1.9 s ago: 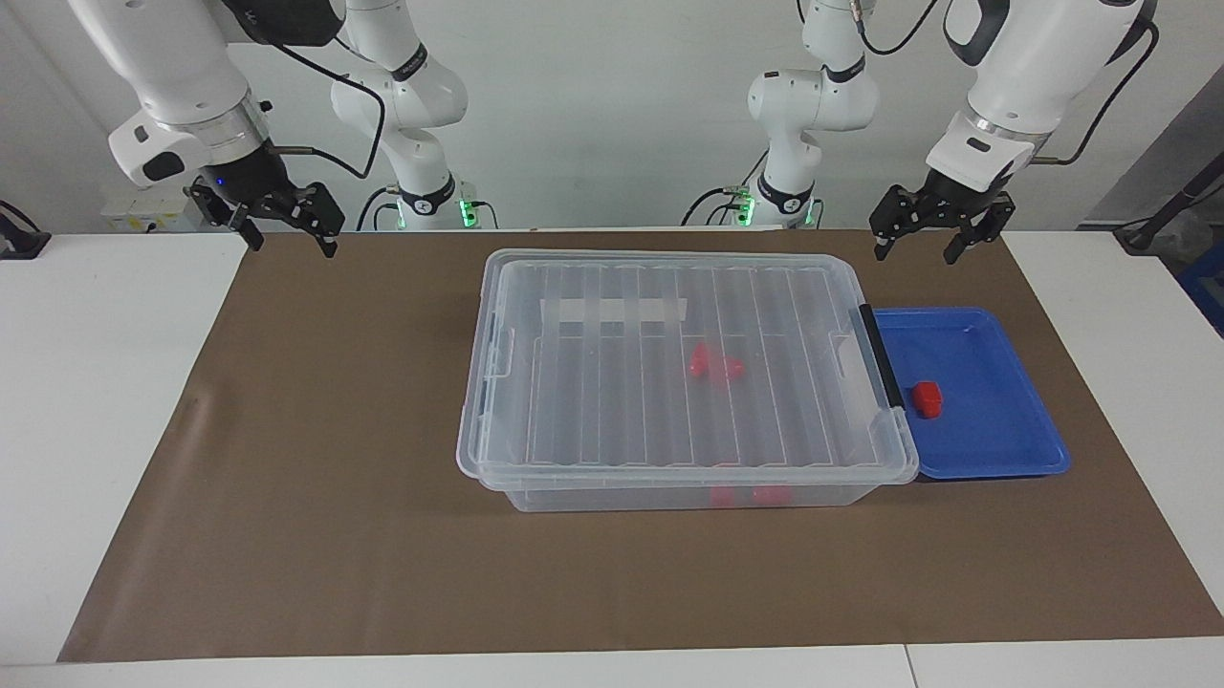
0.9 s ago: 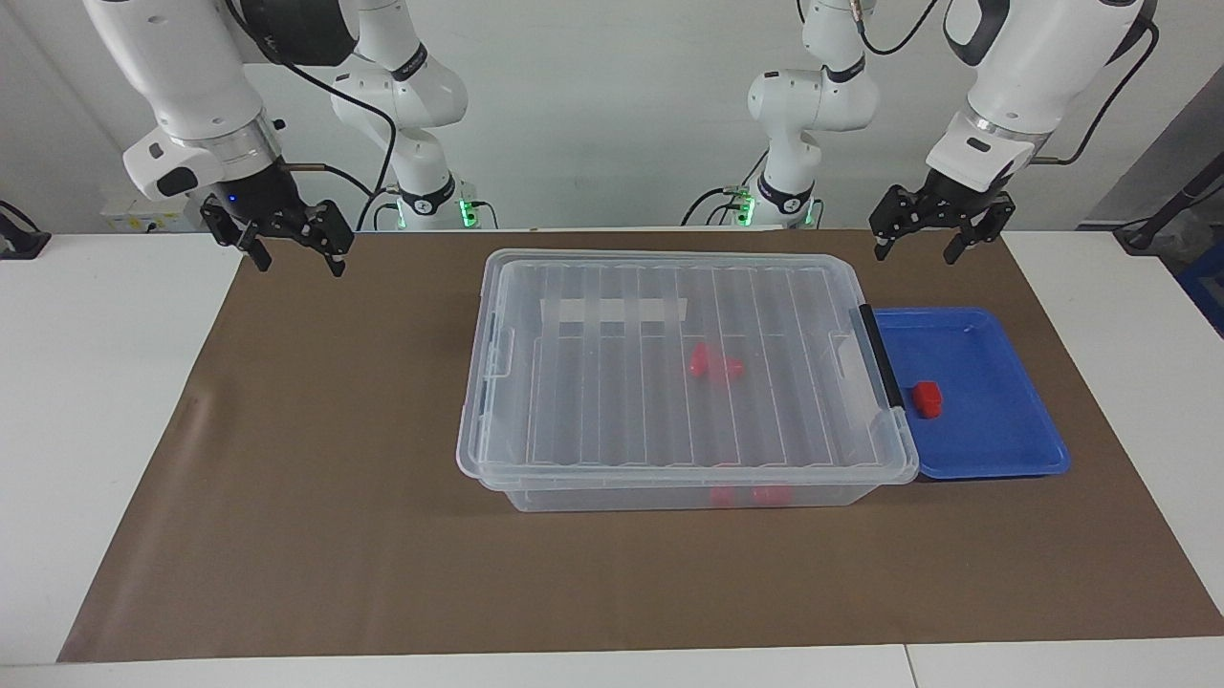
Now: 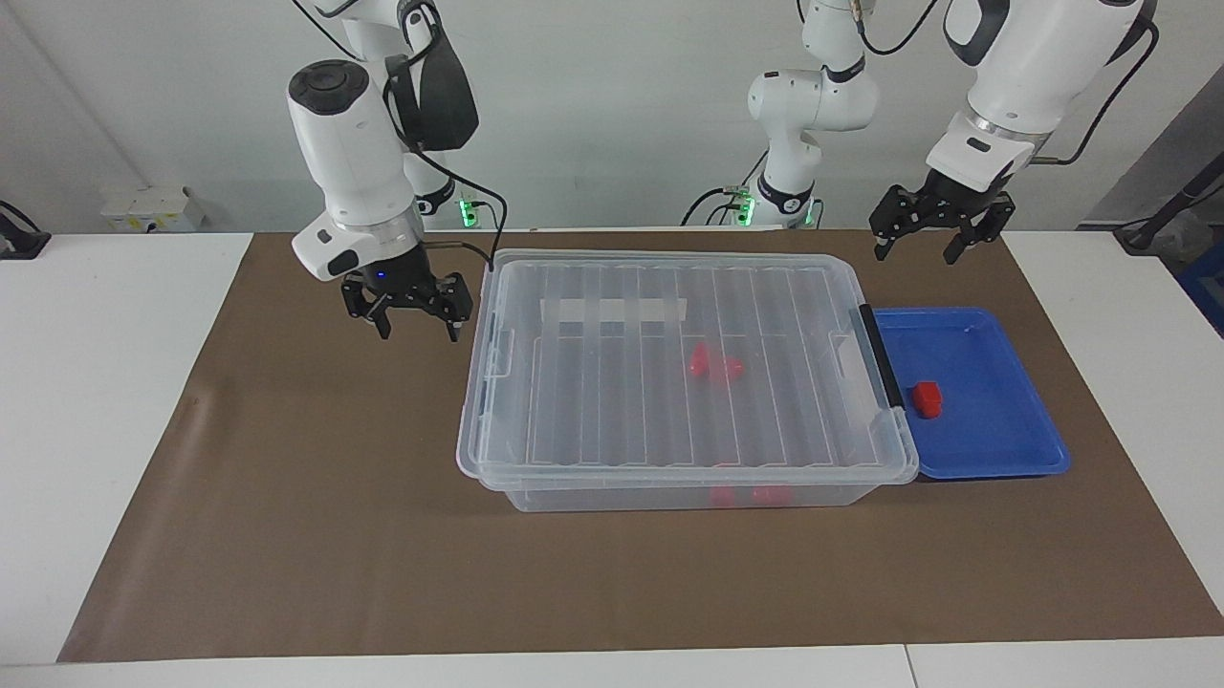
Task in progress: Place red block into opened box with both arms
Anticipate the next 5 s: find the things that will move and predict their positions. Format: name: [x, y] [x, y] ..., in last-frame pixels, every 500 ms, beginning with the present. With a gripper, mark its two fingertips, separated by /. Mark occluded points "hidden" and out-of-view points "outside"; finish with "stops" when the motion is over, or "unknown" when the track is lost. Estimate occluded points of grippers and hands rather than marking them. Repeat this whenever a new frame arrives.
clear plastic lid: [679, 361] [679, 361] [679, 361] [675, 361] [623, 362] [574, 363] [539, 363] [519, 361] [514, 361] stops
robot's left gripper: [884, 255]/[949, 257] [884, 255]/[949, 257] [884, 255]/[949, 257] [884, 255]/[949, 257] [884, 255]/[949, 257] [884, 255]/[949, 257] [884, 254]/[949, 257] [884, 254]/[949, 257] [884, 254]/[949, 257] [895, 256]/[960, 257] [930, 289]/[992, 285]
robot's right gripper: [389, 334]/[452, 337] [424, 354]/[485, 355] [430, 357]/[489, 358] [420, 360]/[479, 361] [375, 368]/[436, 367] [316, 373]/[377, 369] [284, 369]/[346, 366] [268, 368]/[330, 365] [259, 367]/[321, 365] [258, 366]/[320, 364] [267, 338]/[332, 336]

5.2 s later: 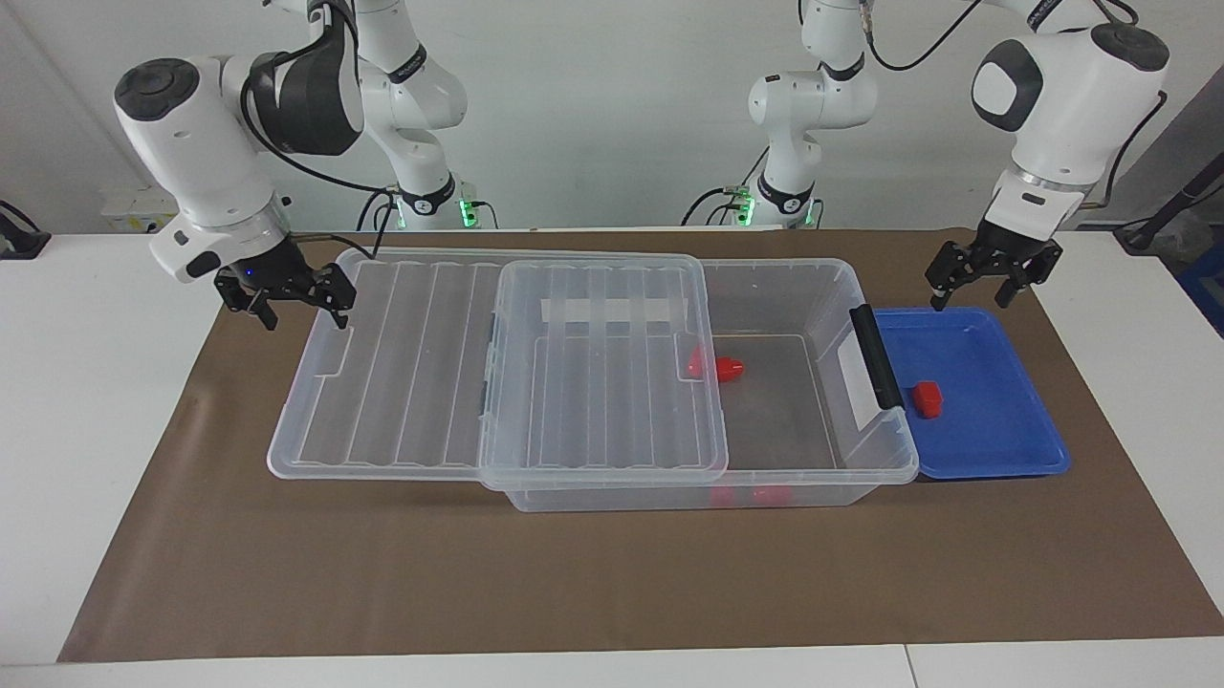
red block: [926, 398] [926, 398] [926, 398] [928, 399] [930, 399] [936, 399] [970, 347] [870, 346] [828, 386] [801, 392] [789, 415]
robot's left gripper: [948, 306]/[1009, 303] [958, 380]/[1016, 377] [945, 403]/[999, 399] [916, 395]/[966, 392] [923, 397]/[952, 395] [928, 397]/[946, 395] [965, 340]/[986, 339] [853, 341]/[872, 335] [818, 384]/[835, 379] [786, 394]/[804, 390] [780, 414]/[798, 410]
robot's right gripper: [279, 315]/[344, 316] [264, 265]/[333, 268] [261, 254]/[333, 257] stops

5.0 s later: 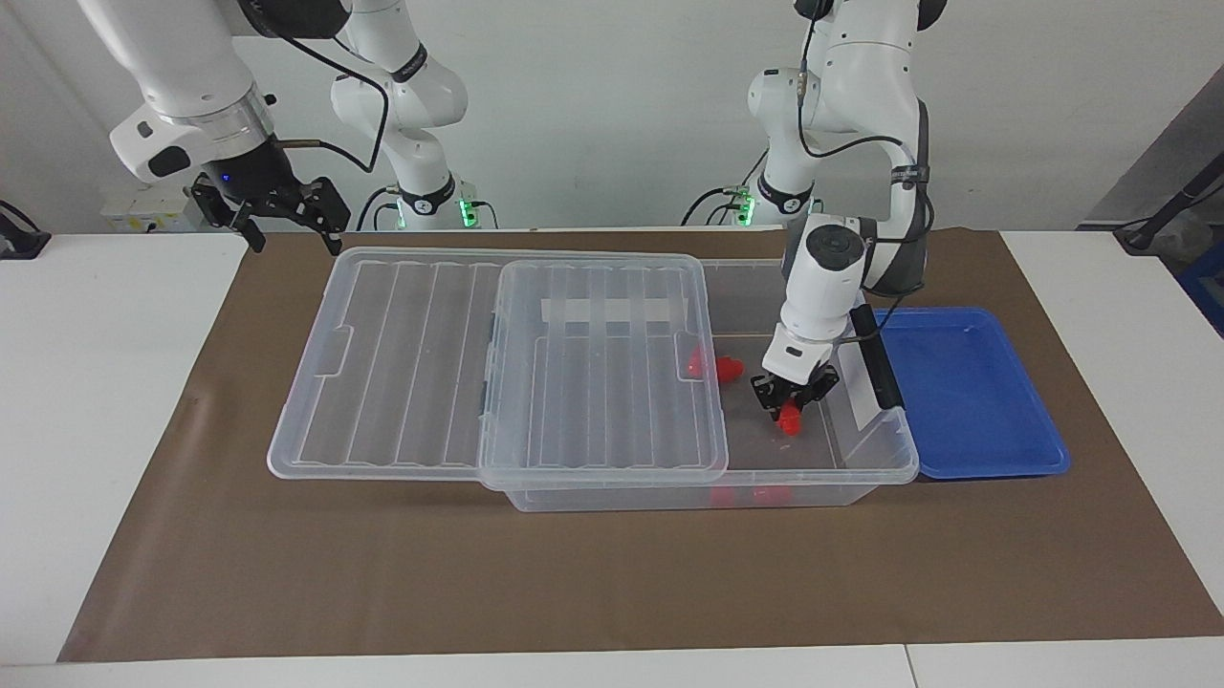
clear plastic lid: [509, 361] [509, 361] [509, 361] [509, 361] [509, 361] [509, 361] [509, 361] [516, 361] [557, 361] [594, 361] [638, 361]
robot's left gripper: [779, 415]/[797, 412] [776, 422]/[794, 419] [765, 421]/[812, 413] [773, 409]/[824, 399] [793, 377]/[846, 364] [853, 341]/[912, 328] [945, 318]/[1011, 315] [945, 313]/[1012, 310] [938, 291]/[1005, 291] [938, 280]/[1003, 281] [904, 262]/[971, 268]
robot's right gripper: [263, 246]/[334, 250] [260, 246]/[331, 250] [257, 250]/[324, 254] [276, 290]/[301, 292] [272, 332]/[273, 332] [274, 369]/[275, 369] [279, 380]/[279, 380] [290, 381]/[291, 381] [345, 373]/[346, 373] [403, 363]/[404, 363] [444, 350]/[445, 350]

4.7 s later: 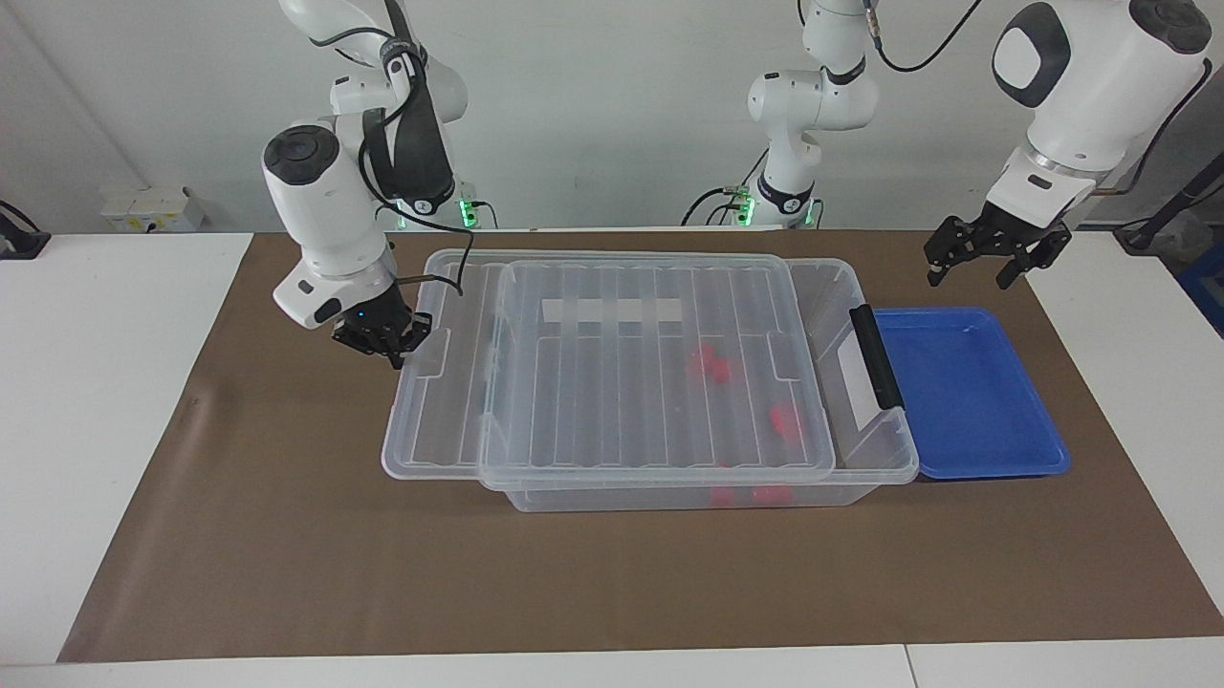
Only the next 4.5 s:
clear plastic lid: [606, 361] [659, 361] [674, 361] stops
robot's left gripper: [937, 270]/[1002, 272] [901, 262]/[967, 268] stops
robot's right gripper: [424, 356]/[424, 356] [451, 346]/[452, 346] [472, 340]/[472, 340] [471, 339]/[472, 339] [407, 339]/[422, 338] [312, 317]/[373, 319] [249, 293]/[313, 298] [225, 249]/[295, 255] [236, 248]/[306, 254] [244, 244]/[313, 249]

